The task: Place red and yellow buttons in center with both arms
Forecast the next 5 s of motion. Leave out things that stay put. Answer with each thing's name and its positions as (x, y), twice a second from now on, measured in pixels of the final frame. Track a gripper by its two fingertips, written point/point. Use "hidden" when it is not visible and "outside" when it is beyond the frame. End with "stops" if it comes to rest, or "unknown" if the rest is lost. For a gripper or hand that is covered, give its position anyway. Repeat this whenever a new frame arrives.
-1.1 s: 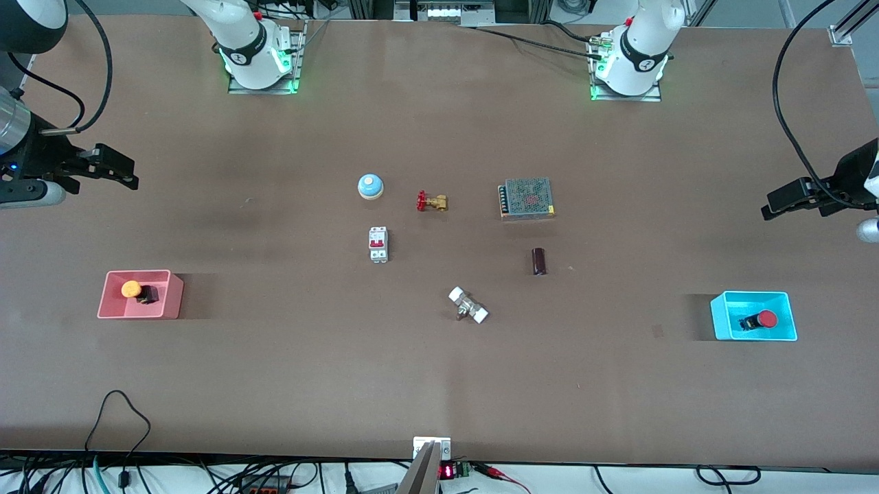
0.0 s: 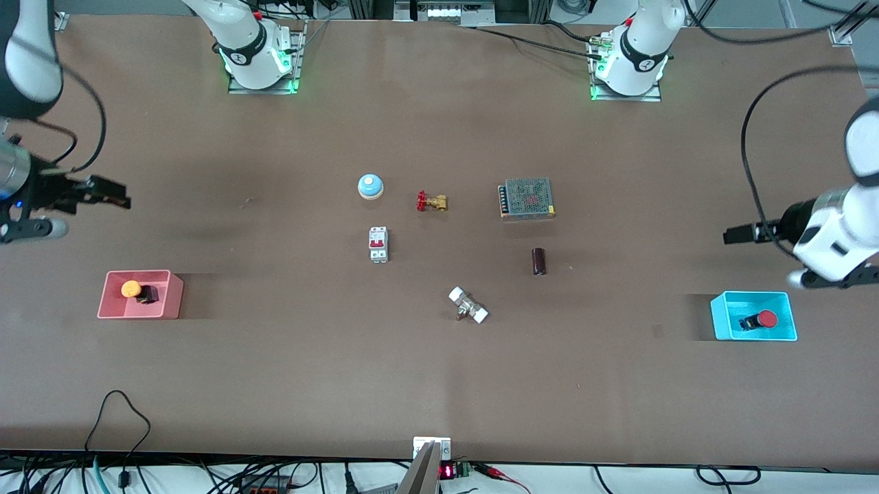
yellow push button: (139, 291) (139, 291) (139, 291) (139, 291) (139, 291) (139, 291) (139, 291) (139, 291) (129, 288) (149, 274) (215, 259)
red push button: (758, 320) (758, 320) (758, 320) (758, 320) (758, 320) (758, 320) (758, 320) (757, 318) (765, 310) (751, 285) (700, 263)
robot's left gripper: (726, 239)/(771, 235) (755, 294)/(795, 284) (747, 320)/(785, 312) (749, 328)/(787, 322) (749, 330)/(787, 325) (739, 327)/(776, 324) (739, 325)/(765, 324) (743, 324)/(760, 323) (746, 315)/(763, 315) (762, 289)/(781, 289) (675, 263)/(693, 263)
robot's right gripper: (77, 210)/(126, 205) (78, 276)/(123, 264) (89, 302)/(132, 287) (105, 301)/(146, 286) (106, 301)/(147, 287) (111, 299)/(150, 285) (117, 297)/(150, 285) (125, 295)/(145, 288) (124, 298)/(139, 293) (109, 266)/(127, 260) (229, 268)/(245, 264)

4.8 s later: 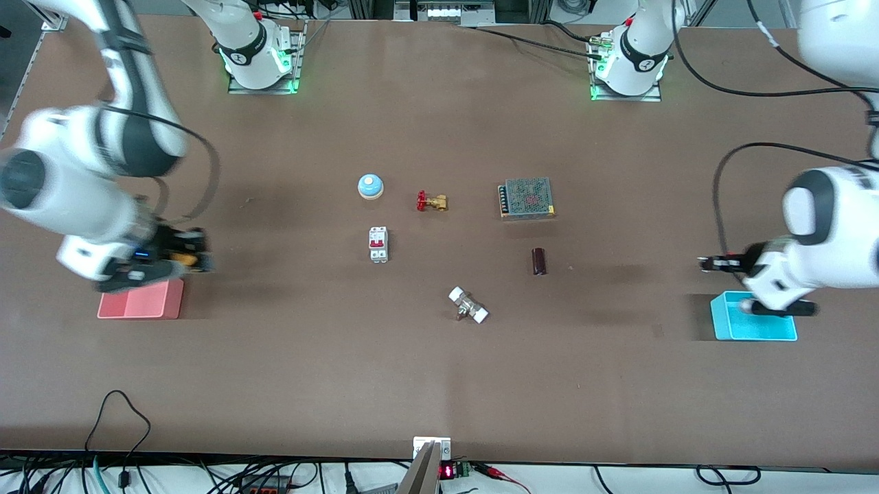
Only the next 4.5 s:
yellow push button: (191, 259) (248, 258) (280, 259) (287, 260) stops
red push button: (717, 263) (676, 263) (651, 263) (643, 262) stops
robot's left gripper: (707, 266)/(725, 267) (656, 268)/(672, 268) (633, 265)/(649, 265) (637, 276)/(670, 277) (709, 268)/(753, 268) (739, 236)/(788, 235) (752, 208)/(804, 208) (750, 199)/(801, 198) (758, 189)/(812, 190) (757, 188)/(811, 188)
robot's right gripper: (181, 261)/(198, 256) (258, 267)/(273, 264) (271, 262)/(286, 260) (276, 262)/(292, 259) (276, 263)/(294, 260) (272, 266)/(298, 263) (242, 265)/(284, 263) (79, 212)/(134, 215) (71, 207)/(126, 210) (72, 205)/(127, 208)

